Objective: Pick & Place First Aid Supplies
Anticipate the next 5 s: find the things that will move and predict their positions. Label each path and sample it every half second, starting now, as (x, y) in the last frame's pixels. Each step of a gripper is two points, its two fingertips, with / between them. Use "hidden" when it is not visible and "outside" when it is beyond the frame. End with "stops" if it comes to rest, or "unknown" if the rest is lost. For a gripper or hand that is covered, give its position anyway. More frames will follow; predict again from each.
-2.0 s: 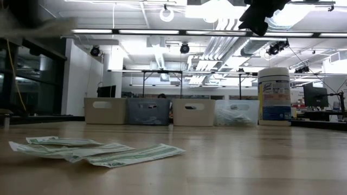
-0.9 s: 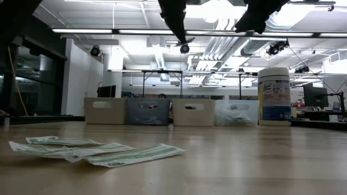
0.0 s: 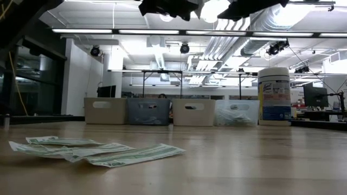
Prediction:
green and white wrapped bandage: (200, 8) (197, 2) (197, 1) (198, 1) (197, 5) (196, 21) (195, 45) (199, 70) hidden hidden hidden
robot's left gripper: (196, 5)/(196, 5) outside outside outside outside (182, 28)/(181, 26) (167, 54)/(168, 52) (165, 67)/(165, 65) (164, 68)/(164, 66) (160, 70)/(160, 67) (153, 72)/(152, 69)
robot's right gripper: (220, 15)/(218, 17) (208, 1)/(205, 3) outside outside outside (200, 17)/(200, 17) (196, 40)/(196, 40) (197, 68)/(197, 68) (199, 92)/(198, 90) (197, 91)/(198, 86) (207, 52)/(211, 50)

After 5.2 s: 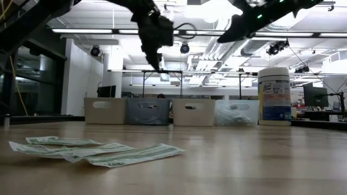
green and white wrapped bandage: (64, 141) (64, 141) (64, 141) (64, 141) (64, 141) (64, 141) (64, 141) (64, 141) (62, 142) (58, 142) (55, 142)
green and white wrapped bandage: (70, 151) (70, 151) (70, 151) (70, 151) (70, 151) (70, 151) (70, 151) (70, 151) (67, 152) (62, 154) (57, 155)
robot's left gripper: (156, 70)/(155, 67) (156, 53)/(155, 48) (174, 23)/(176, 15) outside outside (231, 18)/(233, 14) (183, 41)/(184, 37) (87, 76)/(79, 71) (67, 119)/(47, 119) (66, 153)/(31, 163) (41, 173)/(33, 175)
robot's right gripper: (215, 43)/(218, 43) (256, 22)/(257, 25) (268, 16)/(267, 21) (268, 16)/(267, 21) (269, 16)/(267, 21) (271, 19)/(269, 25) (271, 23)/(269, 28) stops

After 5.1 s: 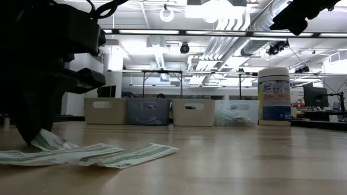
green and white wrapped bandage: (55, 142) (106, 105) (158, 67) (209, 30) (209, 30) (209, 30) (209, 30) (217, 48) (225, 66) (231, 83) (230, 98)
robot's left gripper: (40, 172)/(38, 172) (113, 108)/(113, 108) (180, 50)/(180, 50) (199, 34)/(199, 34) (197, 34)/(197, 34) (197, 34)/(197, 34) (197, 34)/(197, 34) (197, 33)/(198, 34) (175, 18)/(178, 24) (155, 37)/(158, 41) (145, 55)/(148, 59)
robot's right gripper: (272, 23)/(269, 29) (267, 21)/(264, 30) (254, 25)/(251, 35) (237, 19)/(234, 31) (223, 20)/(220, 31) (216, 24)/(214, 34) (215, 28)/(215, 29) (215, 28)/(215, 28) (218, 45)/(218, 45) (238, 78)/(238, 78) (233, 94)/(233, 94)

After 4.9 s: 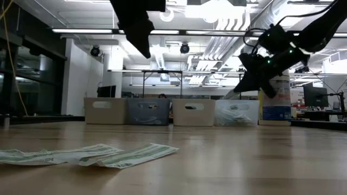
green and white wrapped bandage: (230, 96) (230, 104) (231, 112) stops
green and white wrapped bandage: (56, 155) (56, 155) (56, 155) (56, 155) (56, 155) (57, 154) (54, 153) (48, 153) (76, 132) (145, 81) (215, 30)
robot's left gripper: (146, 52)/(149, 57) (143, 57)/(146, 61) (135, 64)/(137, 67) (118, 62)/(113, 59) (86, 54)/(37, 47) (41, 137)/outside outside outside (79, 123)/(79, 123) (175, 47)/(175, 47) (206, 33)/(206, 33)
robot's right gripper: (234, 90)/(234, 90) (233, 100)/(233, 100) (232, 93)/(238, 99) (232, 65)/(235, 74) (238, 33)/(235, 46) (244, 24)/(239, 39) (244, 22)/(239, 37) (245, 20)/(239, 35) (246, 22)/(240, 38) (245, 22)/(240, 38) (238, 27)/(233, 44)

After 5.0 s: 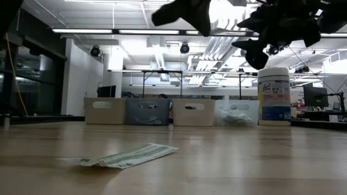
green and white wrapped bandage: (215, 30) (219, 31) (219, 32) (219, 33) (220, 33) (218, 45) (224, 71) (233, 86) (234, 104) (234, 111) (234, 112)
robot's left gripper: (206, 33)/(206, 33) (209, 33)/(209, 33) (209, 35)/(209, 35) (209, 35)/(209, 35) (211, 35)/(211, 35) (205, 30)/(201, 35) (168, 33)/(164, 37) (154, 52)/(151, 57) (153, 55)/(149, 59) (147, 62)/(142, 63) (117, 69)/(89, 58)
robot's right gripper: (238, 27)/(233, 44) (229, 26)/(225, 43) (224, 23)/(219, 40) (220, 27)/(217, 37) (219, 31)/(219, 32) (218, 43)/(218, 43) (225, 61)/(225, 61) (237, 81)/(237, 81) (236, 86)/(238, 88) (232, 79)/(234, 85) (229, 65)/(230, 71)

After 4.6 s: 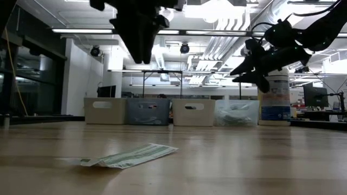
green and white wrapped bandage: (124, 157) (124, 157) (124, 157) (123, 157) (125, 150) (143, 120) (162, 90) (183, 70) (205, 58) (220, 49) (223, 44)
robot's left gripper: (146, 64)/(139, 64) (116, 52)/(81, 36) (127, 95)/(65, 93) (124, 173)/(68, 192) outside (91, 187)/(90, 188) (129, 105)/(129, 105) (182, 56)/(182, 56) (207, 49)/(207, 49) (216, 51)/(216, 51) (219, 44)/(219, 44)
robot's right gripper: (230, 76)/(233, 81) (229, 62)/(230, 69) (232, 50)/(232, 56) (231, 47)/(230, 54) (230, 41)/(228, 49) (230, 34)/(228, 44) (229, 29)/(226, 39) (229, 32)/(226, 41) (236, 18)/(231, 26) (240, 24)/(237, 31) (234, 36)/(233, 44)

